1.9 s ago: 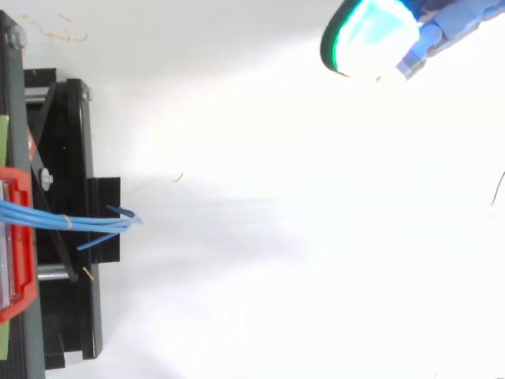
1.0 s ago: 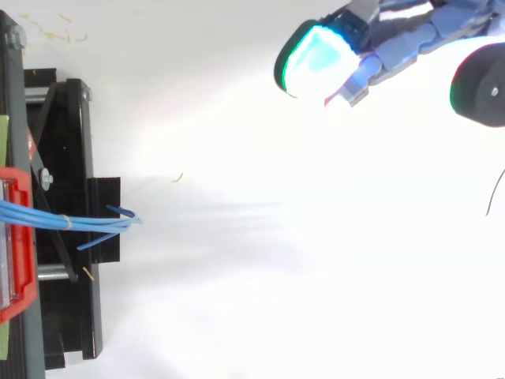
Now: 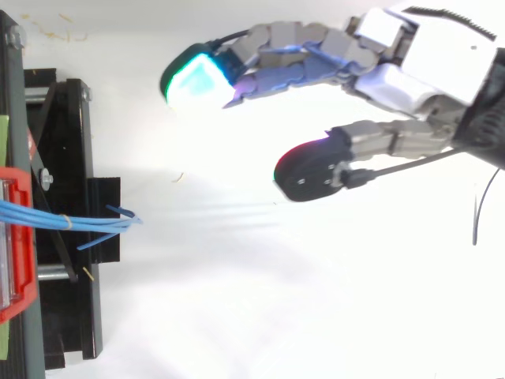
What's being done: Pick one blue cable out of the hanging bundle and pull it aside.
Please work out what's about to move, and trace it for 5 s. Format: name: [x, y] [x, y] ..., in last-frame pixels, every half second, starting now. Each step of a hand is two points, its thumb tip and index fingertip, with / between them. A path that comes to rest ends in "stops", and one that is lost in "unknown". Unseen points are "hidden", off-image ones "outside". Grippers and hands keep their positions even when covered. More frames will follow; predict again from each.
blue cable: [69, 220] [69, 220] [69, 220] [70, 220] [75, 223] [78, 227] [80, 231] [80, 243] [80, 247] [90, 245] [96, 247]
blue cable: [71, 224] [71, 224] [71, 224] [71, 225] [74, 228] [77, 233] [78, 236] [78, 248] [78, 252] [81, 255] [84, 256]
blue cable: [77, 227] [77, 227] [77, 227] [77, 227] [78, 231] [79, 236] [79, 240] [78, 253] [77, 256] [78, 263] [79, 270]
small tan band: [68, 222] [68, 222] [68, 222] [68, 223] [70, 225] [70, 229] [72, 233] [74, 246] [77, 250] [86, 261] [90, 267]
robot hand with glowing fingertips: [272, 172]/[180, 107] [217, 193]/[138, 135] [167, 219]/[98, 169] [142, 247]/[78, 207] [139, 262]/[88, 233] [122, 272]/[79, 248] [107, 275]/[74, 259] [104, 292]/[72, 274] [98, 286]/[74, 279] [97, 292]/[84, 280] [103, 301]/[85, 282]

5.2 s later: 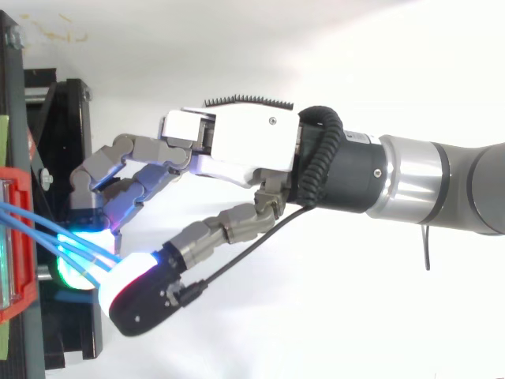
blue cable: [96, 248] [95, 247] [97, 250] [96, 249] [96, 248] [97, 250] [97, 252] [101, 256] [105, 259] [122, 259] [124, 260]
blue cable: [84, 255] [83, 255] [84, 262] [84, 259] [84, 257] [84, 260] [84, 262] [89, 268] [93, 271] [94, 264] [94, 264]
blue cable: [79, 269] [78, 268] [79, 276] [78, 273] [78, 272] [78, 275] [77, 278] [81, 281] [85, 284] [87, 275] [86, 275]
small tan band: [89, 266] [89, 266] [96, 280] hidden hidden hidden hidden [96, 289] [99, 290] [109, 286] [110, 288]
robot hand with glowing fingertips: [104, 300]/[83, 282] [92, 283]/[81, 280] [102, 295]/[77, 280] [95, 287]/[79, 280] [91, 283]/[79, 280] [89, 285]/[78, 284] [87, 287]/[77, 288] [99, 299]/[87, 293] [122, 317]/[92, 296] [120, 318]/[100, 296] [121, 320]/[98, 296]

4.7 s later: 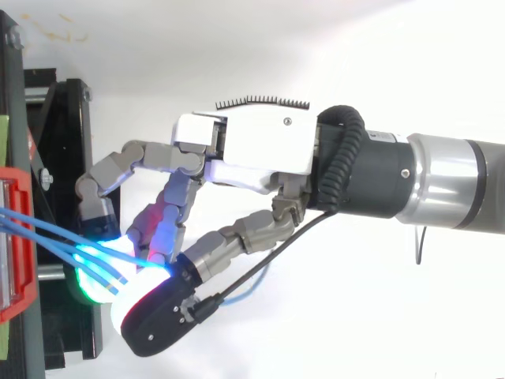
blue cable: [130, 259] [119, 261] [110, 260] [111, 253] [113, 255] [115, 255] [115, 253] [120, 251] [123, 249] [125, 246] [129, 243]
blue cable: [95, 260] [94, 267] [93, 270] [95, 263] [96, 264] [98, 263] [99, 263] [102, 262] [105, 260] stops
blue cable: [87, 270] [85, 278] [84, 282] [86, 275] [88, 276] [89, 277] [90, 276] [93, 272] [95, 269] [96, 267] [97, 265]
small tan band: [114, 283] [107, 291] [101, 297] [103, 297] [111, 298] [125, 296] hidden hidden hidden hidden hidden
robot hand with glowing fingertips: [118, 317]/[104, 295] [123, 322]/[95, 297] [122, 317]/[88, 297] [111, 294]/[94, 292] [124, 306]/[98, 292] [131, 310]/[100, 293] [118, 296]/[103, 293] [135, 302]/[117, 292] [149, 306]/[128, 291] [151, 305]/[131, 288] [149, 301]/[137, 286]

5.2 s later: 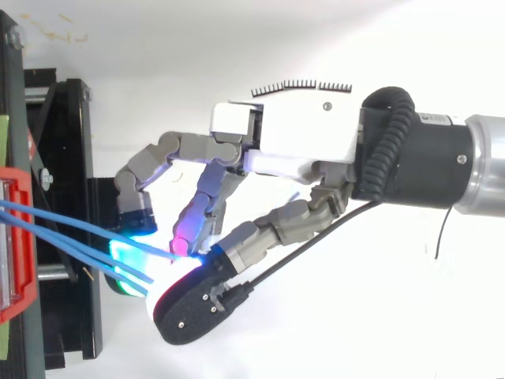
blue cable: [134, 244] [136, 238] [140, 232] [138, 224] [136, 216] [137, 210] [137, 195] [137, 183] [137, 179] [136, 172] [137, 172]
blue cable: [110, 260] [110, 256] [111, 247] [112, 244] [112, 240] [114, 235] [114, 226] [114, 218] [104, 224] [82, 234] [79, 236]
blue cable: [98, 265] [99, 261] [99, 255] [94, 255] [88, 254] [73, 247] [80, 246] [80, 244] [78, 247] [71, 252] [72, 252]
robot hand with glowing fingertips: [151, 306]/[139, 287] [155, 302]/[139, 283] [154, 291]/[139, 276] [161, 267]/[150, 266] [167, 243]/[161, 255] [199, 270]/[165, 251] [174, 215]/[171, 232] [185, 212]/[173, 214] [198, 225]/[171, 210] [194, 217]/[164, 206] [187, 208]/[166, 205]

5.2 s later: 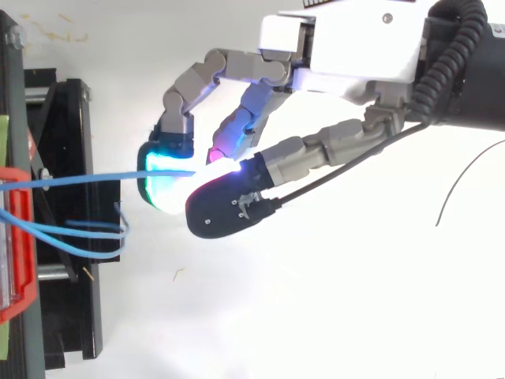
blue cable: [137, 174] [137, 173] [138, 174] [140, 177] [143, 185] [146, 192] [148, 197] [150, 201] stops
robot hand with glowing fingertips: [185, 204]/[169, 206] [181, 196]/[172, 205] [179, 194]/[174, 204] [181, 196]/[179, 207] [189, 205]/[187, 216] [196, 214]/[194, 224] [199, 221]/[197, 229] [200, 225]/[197, 231] stops

